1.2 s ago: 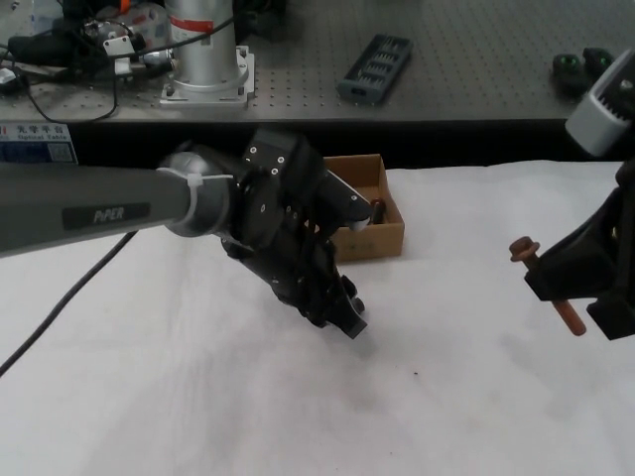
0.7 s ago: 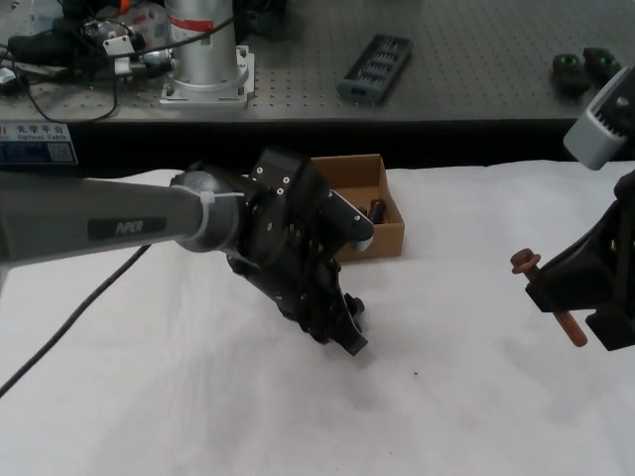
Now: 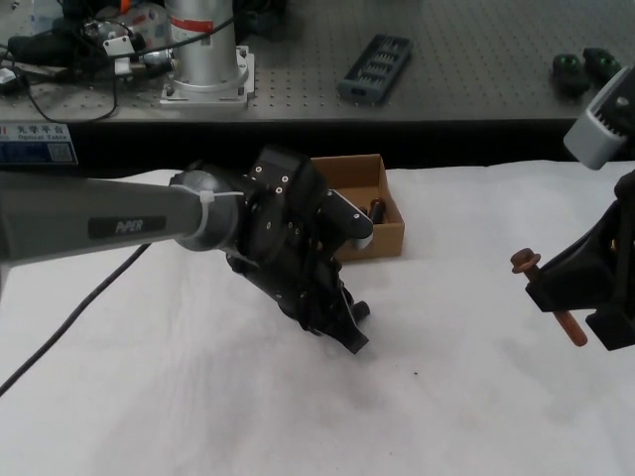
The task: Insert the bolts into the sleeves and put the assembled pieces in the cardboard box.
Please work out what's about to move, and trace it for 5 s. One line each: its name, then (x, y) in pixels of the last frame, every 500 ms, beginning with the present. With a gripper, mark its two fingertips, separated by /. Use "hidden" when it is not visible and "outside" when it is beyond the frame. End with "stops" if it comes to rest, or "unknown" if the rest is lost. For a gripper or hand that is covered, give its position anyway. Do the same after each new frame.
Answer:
copper-coloured bolt: (551, 297) (547, 292) (496, 253) (438, 165) (411, 119) (400, 105) (389, 91) (381, 85) (377, 85) (363, 100) (354, 128)
black sleeve: (343, 319) (344, 310) (339, 308) (350, 256) (358, 218) (360, 201) (363, 183) (362, 149) (360, 131) (354, 120) (354, 124)
robot's left gripper: (358, 286)/(367, 295) (377, 280)/(385, 290) (339, 291)/(349, 302) (359, 206)/(372, 214) (357, 178)/(370, 185) (356, 166)/(369, 173) (361, 142)/(375, 149) (351, 113)/(366, 119) (347, 91)/(363, 97) (342, 85)/(358, 90) (341, 74)/(357, 80)
robot's right gripper: (541, 291)/(545, 287) (541, 291)/(545, 287) (499, 243)/(503, 240) (421, 134)/(424, 135) (409, 94)/(412, 97) (405, 82)/(408, 85) (384, 78)/(387, 81) (385, 67)/(388, 70) (380, 74)/(383, 77) (370, 55)/(386, 78) (441, 49)/(453, 74)

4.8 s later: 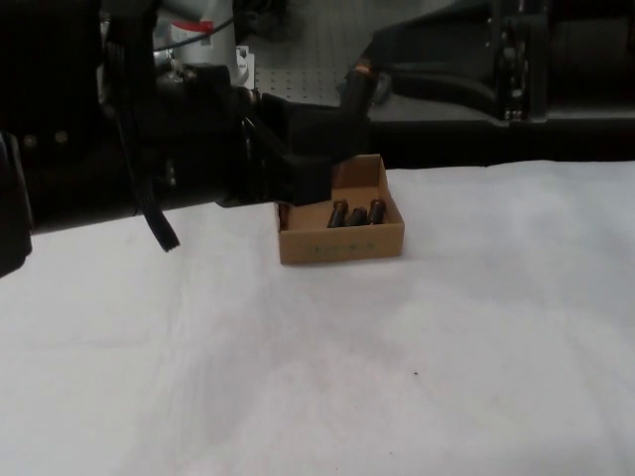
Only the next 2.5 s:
copper-coloured bolt: (349, 113) (361, 150) (344, 175) (326, 198) (302, 212) (297, 215)
black sleeve: (349, 110) (362, 146) (345, 172) (327, 196) (303, 209) (298, 211)
robot's left gripper: (342, 76)/(359, 82) (357, 104)/(371, 112) (338, 116)/(349, 120) (336, 170)/(346, 173) (320, 164)/(346, 170) (312, 143)/(313, 144)
robot's right gripper: (389, 47)/(404, 71) (514, 87)/(526, 103) (549, 156)/(550, 157) (551, 157)/(552, 157) (551, 157)/(552, 158) (579, 182)/(580, 182)

